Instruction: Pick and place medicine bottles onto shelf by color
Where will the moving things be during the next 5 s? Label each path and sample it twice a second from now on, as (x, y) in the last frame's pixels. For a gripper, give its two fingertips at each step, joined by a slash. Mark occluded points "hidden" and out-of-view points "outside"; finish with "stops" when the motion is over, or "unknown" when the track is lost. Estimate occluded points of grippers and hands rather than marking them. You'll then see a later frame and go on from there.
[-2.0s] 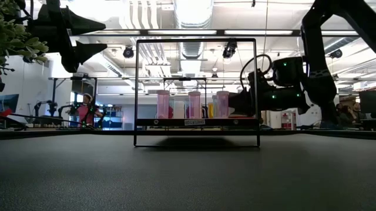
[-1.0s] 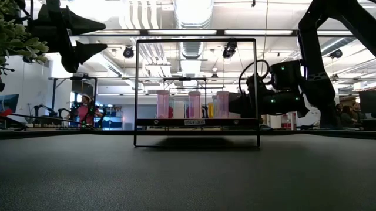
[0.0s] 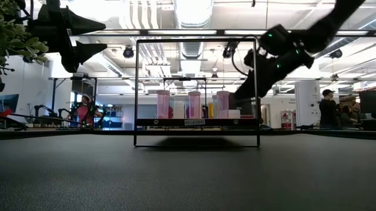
robot's right gripper: (231, 93)/(232, 96) (231, 98)/(232, 101) (224, 96)/(223, 99) (224, 100)/(222, 104) (224, 108)/(223, 111) (225, 115)/(223, 117) (224, 119)/(221, 122) (222, 121)/(219, 123) (219, 122)/(219, 123) (219, 120)/(220, 121) (219, 119)/(221, 120)

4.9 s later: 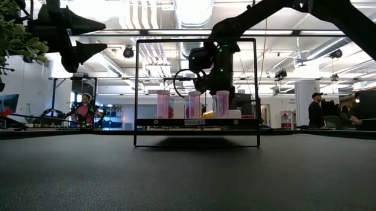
white medicine bottle: (232, 114) (225, 98) (213, 80) (217, 80) (221, 95) (219, 103) (218, 107) stops
robot's right gripper: (219, 120)/(221, 121) (214, 99)/(216, 101) (201, 74)/(204, 76) (211, 69)/(214, 71) (215, 83)/(218, 85) (212, 94)/(214, 95) (211, 99)/(214, 100) stops

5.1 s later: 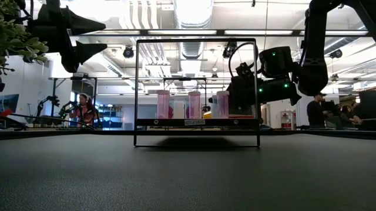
robot's right gripper: (209, 99)/(213, 101) (210, 81)/(213, 85) (225, 62)/(230, 68) (229, 80)/(237, 85) (219, 95)/(234, 100) (214, 104)/(230, 110) (215, 103)/(228, 111) (217, 105)/(229, 114) (216, 104)/(228, 112) (216, 104)/(227, 109) (215, 108)/(226, 113)

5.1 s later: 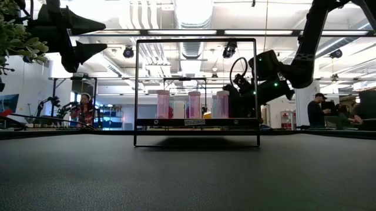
yellow medicine bottle: (210, 115) (210, 115) (210, 115) (210, 114) (209, 113) (220, 111) (238, 107) (256, 106) (268, 102) (267, 99) (246, 98)
robot's right gripper: (214, 110)/(225, 114) (212, 115)/(224, 119) (213, 116)/(223, 119) (215, 116)/(222, 118) (214, 114)/(220, 116) (216, 108)/(223, 112) (231, 99)/(239, 103) (253, 103)/(263, 109) (266, 98)/(277, 102) (265, 92)/(278, 94) (241, 97)/(255, 98)

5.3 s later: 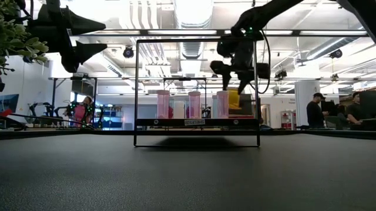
yellow medicine bottle: (233, 98) (227, 100) (221, 102) (216, 106) (213, 109) stops
robot's right gripper: (226, 93)/(238, 95) (216, 94)/(227, 96) (214, 96)/(223, 98) (207, 101)/(216, 104) (206, 104)/(214, 108) (206, 106)/(213, 109) (206, 107)/(215, 110) (205, 103)/(216, 107) (210, 83)/(224, 88) (220, 43)/(236, 54) (236, 28)/(246, 44)

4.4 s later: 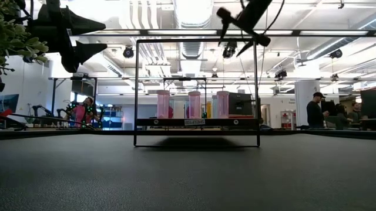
robot's left gripper: (108, 49)/(107, 33) (108, 49)/(107, 33) (108, 49)/(107, 33) (108, 49)/(107, 33) (108, 49)/(107, 33) (108, 49)/(107, 33) (108, 49)/(107, 33) (108, 49)/(107, 33) (108, 49)/(107, 33) (107, 47)/(106, 30) (100, 34)/(97, 15)
robot's right gripper: (219, 47)/(235, 58) (232, 30)/(244, 45) (256, 24)/(261, 41) (275, 28)/(276, 46) (273, 35)/(275, 52) (271, 38)/(275, 51) (278, 53)/(285, 63) (284, 53)/(291, 64) stops

